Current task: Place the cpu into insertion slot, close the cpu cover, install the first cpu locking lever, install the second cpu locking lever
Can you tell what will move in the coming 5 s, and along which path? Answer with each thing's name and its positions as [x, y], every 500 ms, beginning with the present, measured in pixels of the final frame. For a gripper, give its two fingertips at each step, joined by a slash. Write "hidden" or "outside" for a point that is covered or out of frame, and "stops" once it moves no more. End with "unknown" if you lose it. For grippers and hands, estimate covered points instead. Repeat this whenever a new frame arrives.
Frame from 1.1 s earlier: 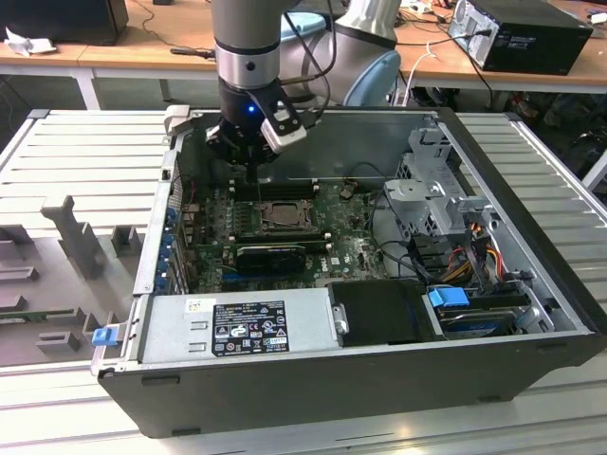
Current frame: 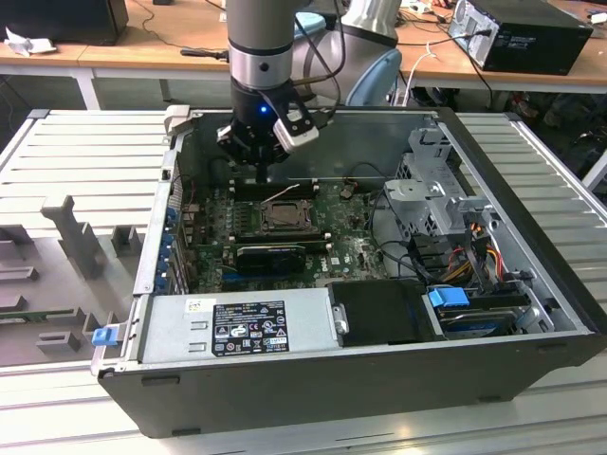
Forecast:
gripper: [262, 182]/[261, 182] [271, 182]/[270, 182] [276, 178]/[276, 178] [278, 183]/[278, 183] [278, 184]/[278, 184] [279, 185]/[278, 185] [279, 185]/[278, 185] [282, 185]/[281, 185] [285, 188]/[285, 188] stops

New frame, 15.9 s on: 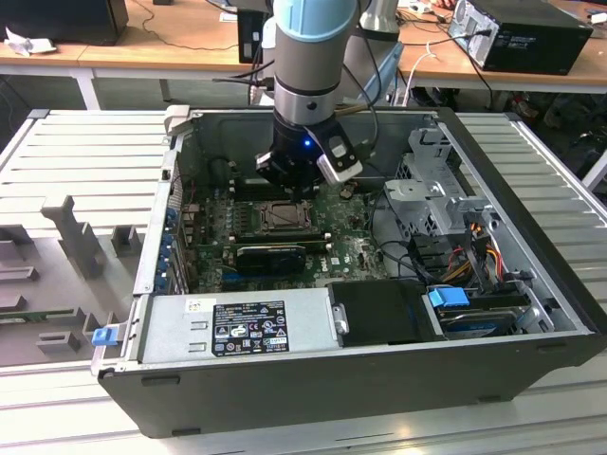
gripper: [296, 202]/[295, 202] [296, 202]/[295, 202] [296, 206]/[296, 206] [298, 215]/[297, 215] [293, 221]/[293, 221] [286, 222]/[285, 222] [285, 224]/[285, 224] [284, 225]/[284, 225] [279, 225]/[278, 225] [272, 229]/[272, 229] [266, 234]/[265, 235]

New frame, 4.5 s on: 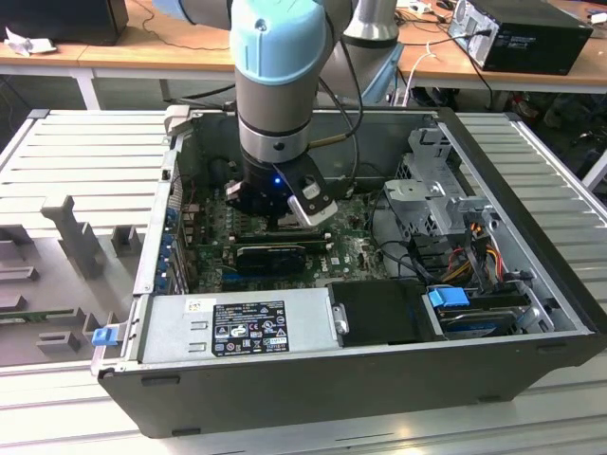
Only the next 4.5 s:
gripper: [272, 229]/[272, 229] [266, 234]/[265, 235] [262, 234]/[261, 234] [261, 235]/[260, 235] [260, 235]/[260, 235] [259, 233]/[259, 233] [259, 233]/[259, 233] [259, 232]/[258, 232] [259, 227]/[258, 227] [259, 219]/[258, 219]

